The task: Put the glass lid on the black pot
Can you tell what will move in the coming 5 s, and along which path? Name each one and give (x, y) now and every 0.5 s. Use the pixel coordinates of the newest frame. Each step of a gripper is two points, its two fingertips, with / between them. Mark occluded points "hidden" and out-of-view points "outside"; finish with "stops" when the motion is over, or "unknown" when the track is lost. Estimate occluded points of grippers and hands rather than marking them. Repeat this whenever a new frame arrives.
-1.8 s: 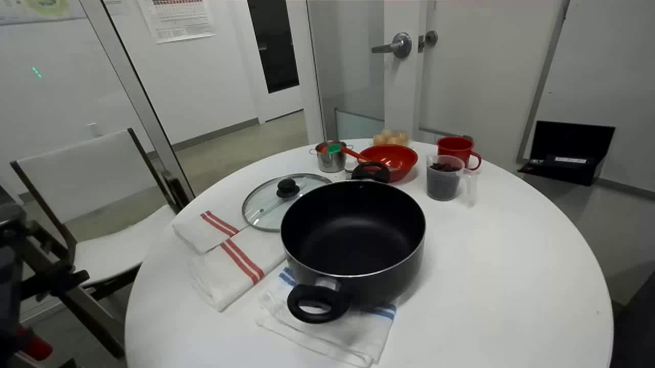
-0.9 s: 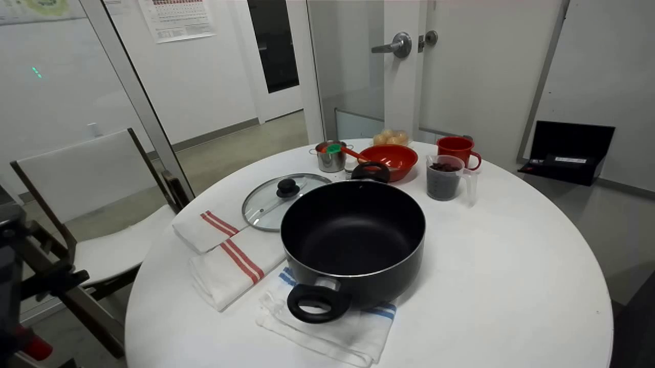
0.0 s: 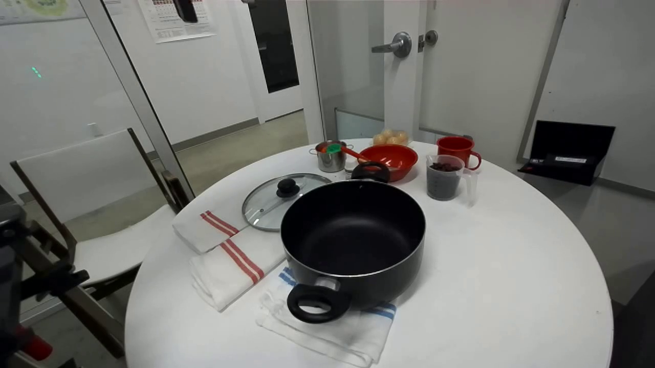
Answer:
glass lid with black knob: (290, 201) (290, 201) (290, 201) (290, 201) (290, 201) (290, 201) (290, 201) (290, 198) (296, 180) (314, 155) (346, 149)
gripper: (249, 2)/(197, 22) (300, 80)/(254, 89) (308, 127)/(269, 132) (303, 158)/(267, 162) (299, 174)/(264, 177) (301, 182)/(267, 186) (300, 186)/(273, 189) (296, 186)/(278, 188) (299, 165)/(282, 167) (318, 140)/(299, 143) (351, 132)/(330, 135)

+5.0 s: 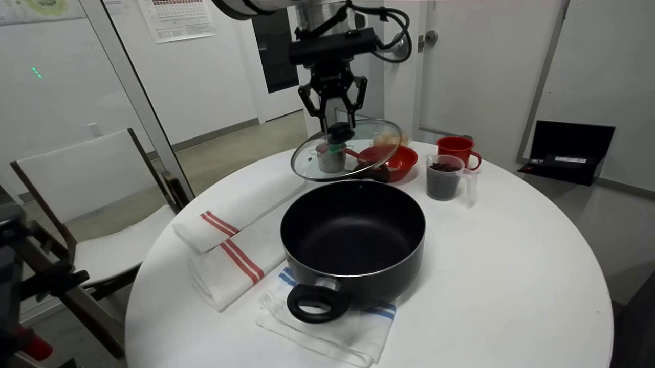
glass lid with black knob: (346, 149) (364, 160) (368, 179) (356, 193) (342, 201) (343, 206) (346, 207) (350, 211) (354, 216) (356, 219) (356, 221)
gripper: (351, 132)/(330, 135) (370, 141)/(347, 142) (375, 160)/(351, 156) (362, 172)/(339, 166) (348, 179)/(325, 171) (350, 184)/(327, 175) (353, 186)/(331, 176) (358, 191)/(336, 181) (364, 198)/(341, 187) stops

